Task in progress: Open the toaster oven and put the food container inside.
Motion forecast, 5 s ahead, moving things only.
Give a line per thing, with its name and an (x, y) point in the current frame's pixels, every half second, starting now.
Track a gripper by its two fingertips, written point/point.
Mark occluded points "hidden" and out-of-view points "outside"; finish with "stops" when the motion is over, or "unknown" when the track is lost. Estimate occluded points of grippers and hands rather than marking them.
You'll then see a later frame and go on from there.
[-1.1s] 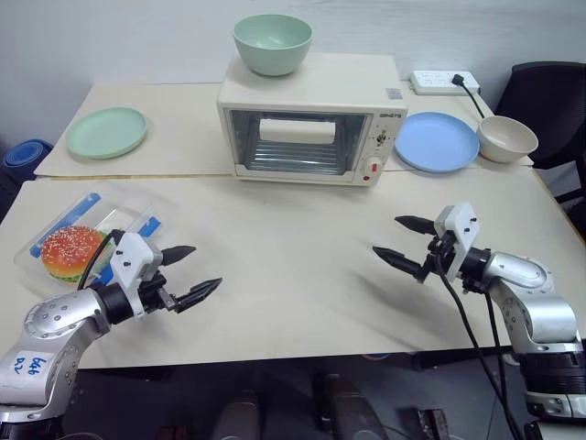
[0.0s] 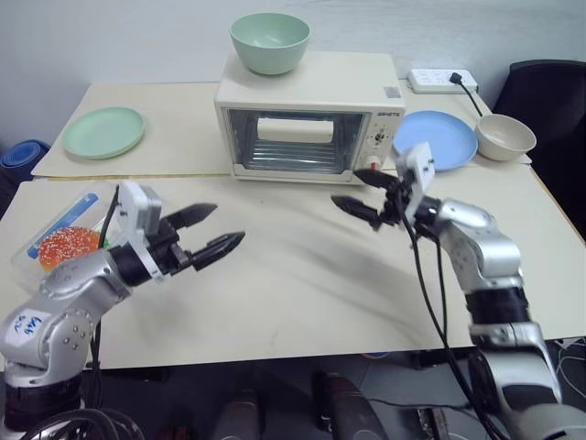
glass toaster oven door: (296, 141) (296, 141) (292, 151) (288, 170) (290, 182) (289, 194) (288, 206) stops
left gripper: (218, 206)/(245, 234) (212, 167)/(243, 198) (214, 145)/(240, 169) (233, 131)/(244, 141) (230, 171)/(239, 175) (178, 222)/(202, 221) (126, 272)/(166, 268) (47, 285)/(76, 280) (31, 268)/(37, 277) (32, 274)/(37, 280) (45, 267)/(48, 272)
right gripper: (353, 172)/(331, 198) (330, 143)/(306, 165) (319, 152)/(298, 175) (322, 183)/(303, 210) (332, 195)/(316, 225) (334, 196)/(328, 235) (336, 197)/(339, 245) (333, 204)/(342, 253) (331, 208)/(338, 258) (329, 205)/(331, 255) (329, 202)/(329, 251)

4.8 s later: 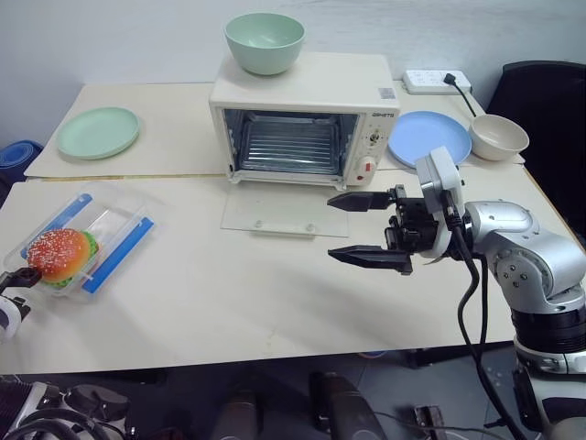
clear food container with blue clips: (82, 239) (96, 237) (109, 236) (161, 213) (259, 190) (295, 189) (297, 190) (294, 189) (292, 166) (290, 143) (290, 140)
toy hamburger: (61, 256) (76, 250) (91, 245) (141, 215) (235, 182) (274, 181) (277, 181) (275, 181) (273, 156) (272, 132) (272, 130)
left gripper: (39, 270)/(42, 276) (55, 262)/(56, 267) (70, 254)/(70, 258) (117, 222)/(117, 226) (215, 184)/(215, 188) (248, 167)/(249, 172) (218, 175)/(225, 180) (262, 226)/(265, 230) (266, 188)/(268, 192) (269, 150)/(271, 153) (216, 163)/(223, 178)
right gripper: (327, 203)/(328, 252) (332, 201)/(331, 250) (337, 199)/(334, 248) (352, 197)/(345, 243) (375, 202)/(360, 245) (386, 203)/(368, 243) (367, 218)/(357, 242) (335, 235)/(333, 237) (327, 201)/(326, 204) (318, 167)/(318, 171) (326, 203)/(325, 207)

